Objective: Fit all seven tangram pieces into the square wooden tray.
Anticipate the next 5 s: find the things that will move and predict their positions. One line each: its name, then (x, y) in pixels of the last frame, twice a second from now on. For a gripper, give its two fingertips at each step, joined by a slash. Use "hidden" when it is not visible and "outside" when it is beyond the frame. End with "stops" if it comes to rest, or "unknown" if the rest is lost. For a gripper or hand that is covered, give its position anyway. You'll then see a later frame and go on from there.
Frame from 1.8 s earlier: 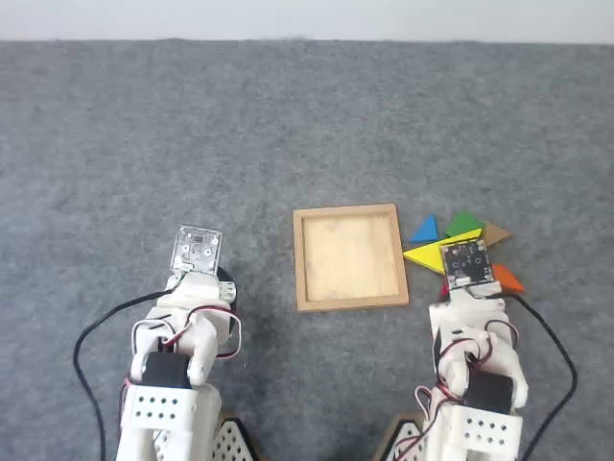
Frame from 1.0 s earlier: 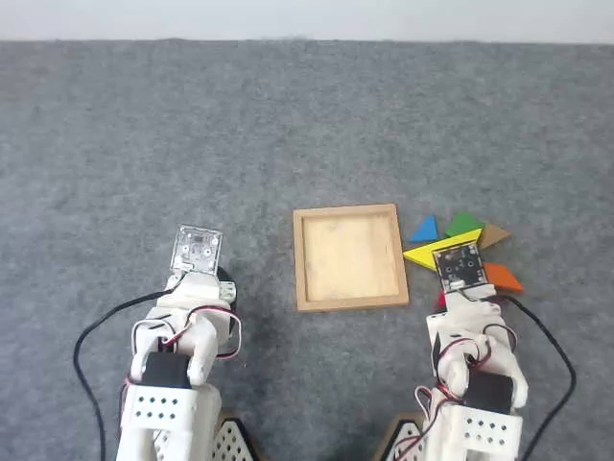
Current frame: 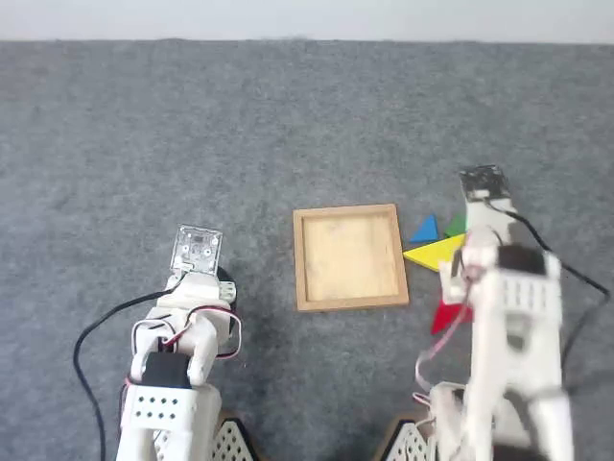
large yellow triangle: (446, 253) (446, 253) (446, 253) (448, 253) (457, 255) (469, 258) (475, 262) (480, 265) hidden (482, 247) hidden
right gripper: (466, 254)/(478, 252) (458, 254)/(466, 247) (450, 255)/(453, 243) (449, 259)/(451, 238) (457, 265)/(460, 233) (463, 268)/(467, 233) (470, 274)/(475, 239) (477, 276)/(482, 242) (478, 265)/(486, 232) (477, 259)/(486, 228) (477, 265)/(488, 235)

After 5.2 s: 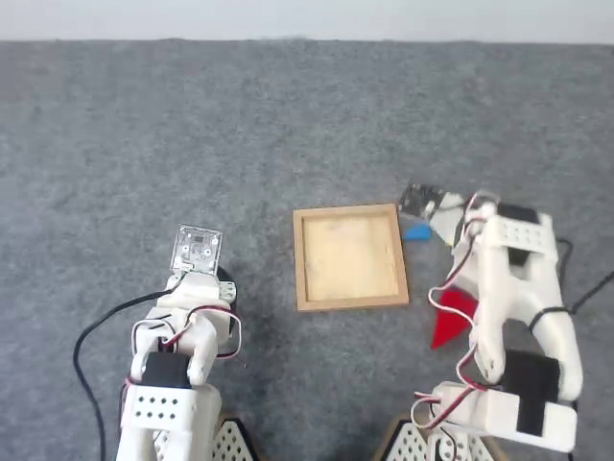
large yellow triangle: hidden (484, 251) (480, 245) (469, 237) (454, 232) (454, 230) (405, 231) (338, 241) (320, 251) (318, 256) (320, 256)
purple triangle: hidden (464, 280) (464, 280) (463, 280) (457, 282) (446, 285) (444, 285) hidden hidden (444, 285) (444, 285)
right gripper: (477, 272)/(490, 242) (479, 271)/(499, 246) (476, 263)/(495, 238) (464, 251)/(485, 228) (447, 245)/(470, 226) (443, 238)/(470, 228) (394, 235)/(421, 229) (326, 243)/(353, 238) (308, 251)/(335, 247) (306, 256)/(333, 253) (307, 256)/(335, 253)

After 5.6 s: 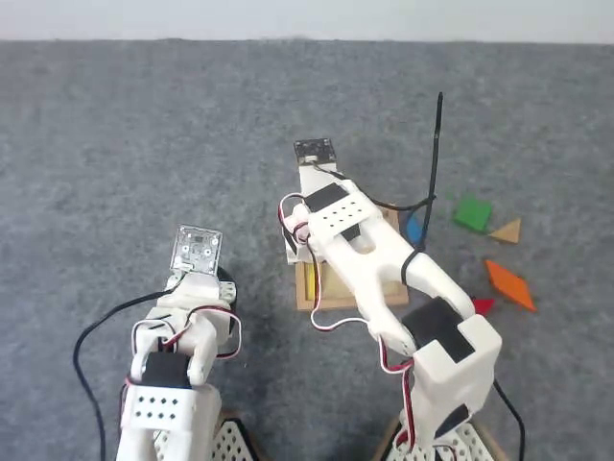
large red triangle: (455, 321) (455, 321) (455, 321) (455, 321) (455, 321) (455, 321) (455, 321) (455, 321) (455, 321) (456, 322) (473, 320)
right gripper: (309, 255)/(337, 253) (314, 254)/(344, 250) (311, 263)/(340, 255) (312, 264)/(340, 254) (334, 247)/(362, 239) (419, 240)/(447, 234) (468, 251)/(494, 242) (471, 268)/(495, 252) (453, 301)/(478, 290) (440, 313)/(471, 315) (459, 306)/(489, 315)

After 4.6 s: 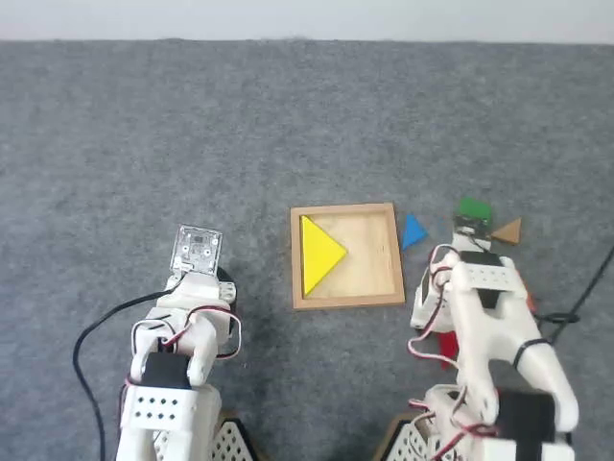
large red triangle: (456, 323) (482, 315) (513, 298) (516, 293) (518, 290) (521, 288) (523, 285) stops
orange parallelogram: (509, 284) hidden (516, 268) hidden hidden hidden hidden hidden (523, 249) hidden hidden
right gripper: (437, 315)/(469, 320) (469, 302)/(499, 312) (506, 283)/(537, 299) (510, 270)/(541, 287) (504, 267)/(535, 286) (506, 268)/(535, 291) (507, 266)/(535, 291) (508, 262)/(535, 289) stops

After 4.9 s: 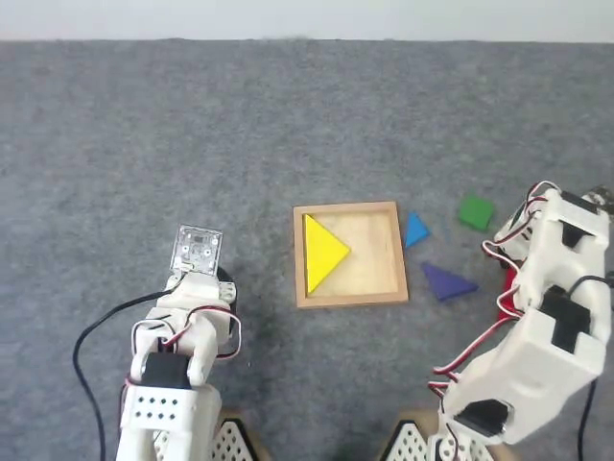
large red triangle: (526, 281) (513, 269) (492, 248) (422, 230) (355, 233) (355, 230) (356, 227) (357, 228) (357, 228) (354, 227) (344, 226)
right gripper: (511, 263)/(535, 287) (498, 253)/(524, 273) (476, 235)/(506, 250) (405, 229)/(436, 225) (343, 241)/(365, 218) (348, 242)/(361, 215) (352, 244)/(357, 212) (362, 229)/(371, 197) (379, 223)/(395, 202) (378, 242)/(391, 230) (365, 240)/(377, 230)

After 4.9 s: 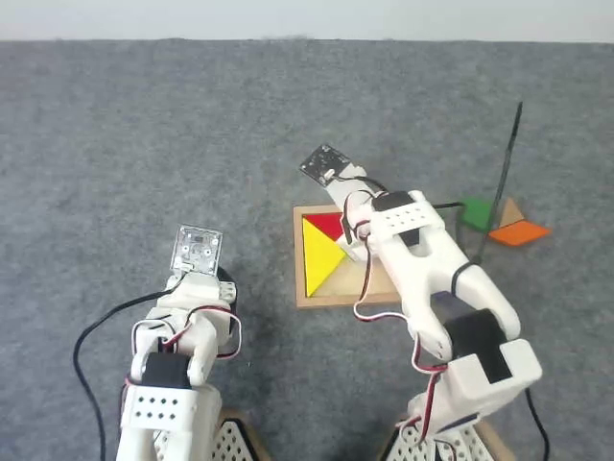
orange parallelogram: (519, 233) (519, 233) (519, 233) (519, 233) (519, 233) (519, 235) (518, 236) (525, 242) (530, 245) (536, 241) (536, 236)
right gripper: (363, 241)/(375, 230) (374, 236)/(387, 227) (441, 229)/(456, 227) (451, 229)/(466, 228) (461, 229)/(481, 229) (486, 234)/(506, 224) (510, 240)/(531, 219) (507, 242)/(528, 220) (509, 243)/(530, 219) (523, 246)/(542, 222) (525, 251)/(543, 225)

